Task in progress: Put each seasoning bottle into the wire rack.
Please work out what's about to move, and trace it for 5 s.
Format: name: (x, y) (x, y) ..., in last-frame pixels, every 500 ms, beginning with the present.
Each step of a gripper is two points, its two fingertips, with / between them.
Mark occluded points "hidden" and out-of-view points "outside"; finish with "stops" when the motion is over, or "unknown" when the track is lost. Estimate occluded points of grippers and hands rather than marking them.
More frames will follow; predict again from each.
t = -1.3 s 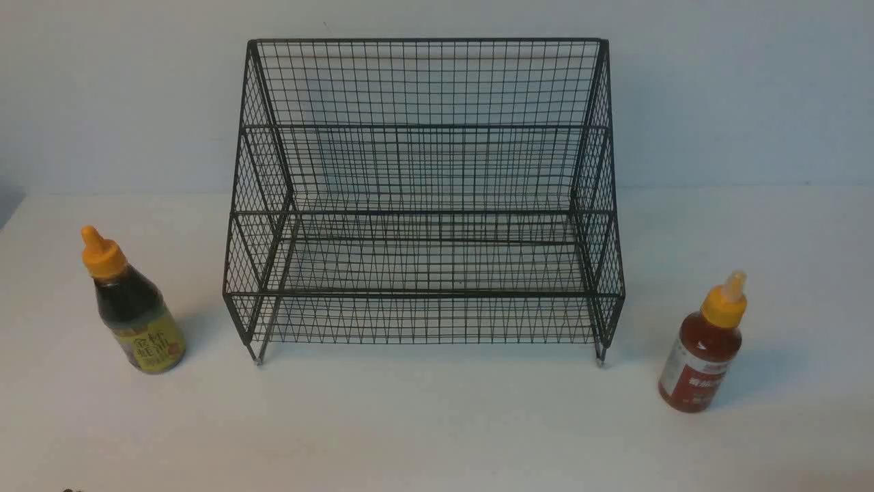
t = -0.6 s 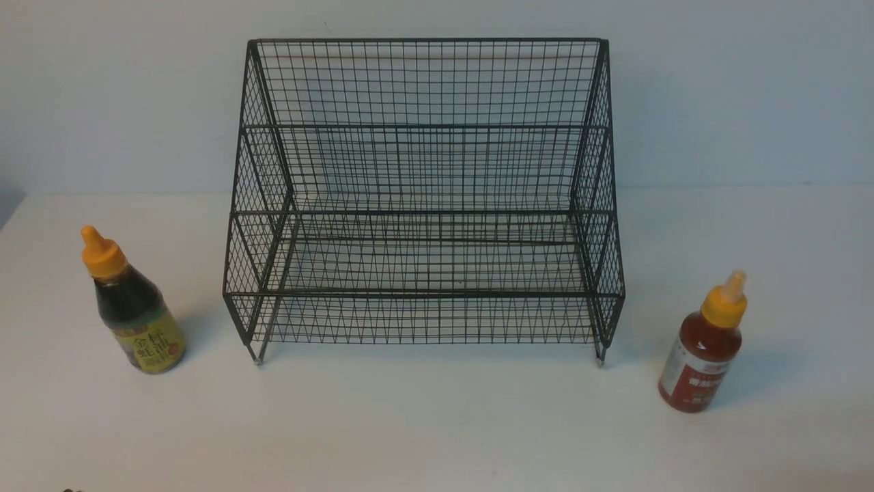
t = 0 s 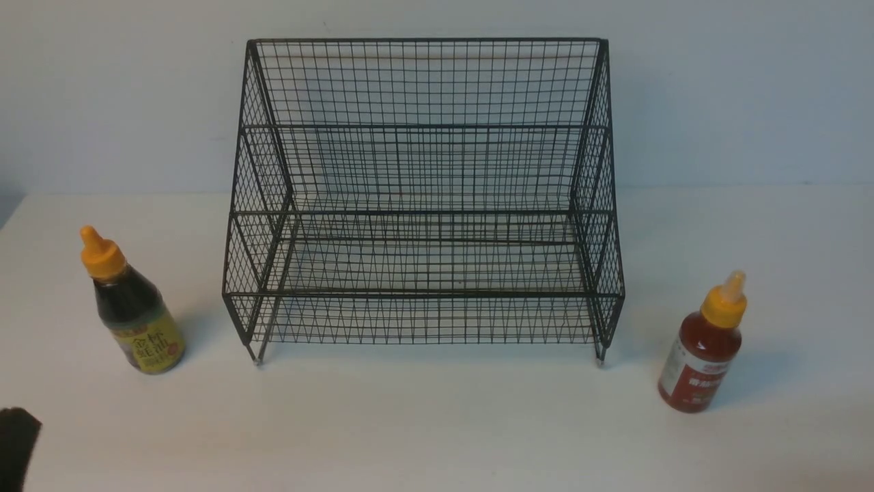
dark sauce bottle with orange cap: (132, 309) (132, 309) (132, 309) (132, 309) (132, 309) (138, 308) (150, 314) (172, 266) (220, 231) (284, 230) (311, 247)
robot's left gripper: (22, 420)/(22, 420) outside (29, 249)/(35, 249) (48, 245)/(98, 235) (42, 234)/(101, 218) (73, 229)/(110, 220) (112, 223)/(128, 222) (48, 129)/(68, 130) (193, 105)/(210, 108) (286, 101)/(301, 104) (303, 164)/(317, 168)

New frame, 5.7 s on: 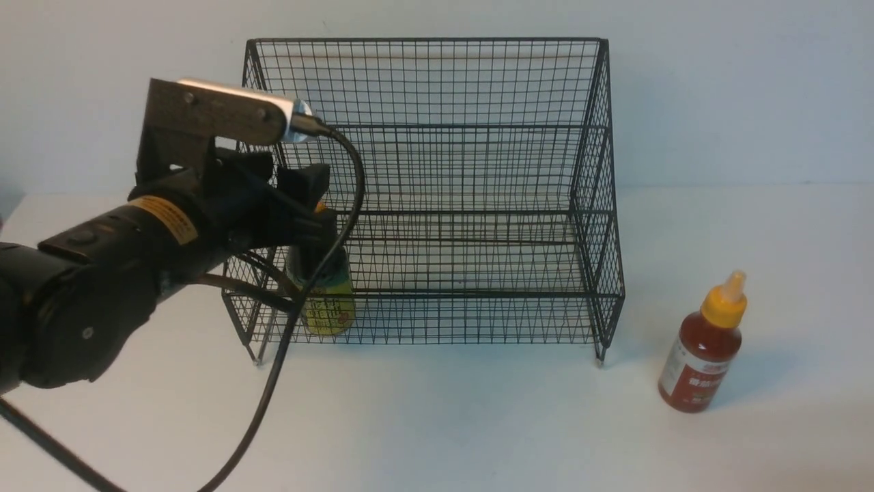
robot's left gripper: (281, 164)/(326, 174) (145, 210)/(148, 211) outside outside (56, 491)/(56, 491) stops
robot's right gripper: outside outside outside outside outside outside outside outside outside (764, 257)/(783, 252) (720, 271)/(773, 263)

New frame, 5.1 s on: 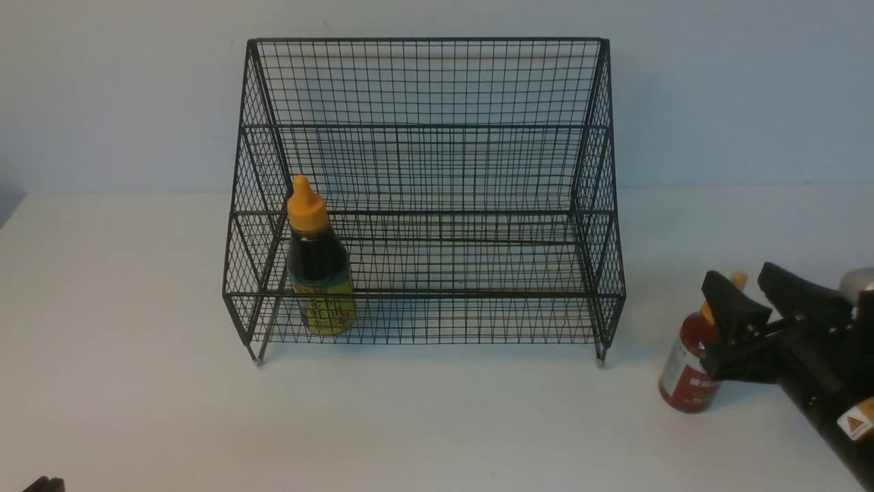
red sauce bottle with yellow cap: (703, 350) (682, 224) (661, 98) (553, 117) (530, 169) (528, 219) stops
robot's right gripper: (714, 284)/(761, 276) (752, 238)/(788, 234) outside (522, 25)/(552, 14) (510, 90)/(536, 81) (512, 144)/(537, 138) (522, 133)/(562, 124) (726, 38)/(769, 32) outside outside outside

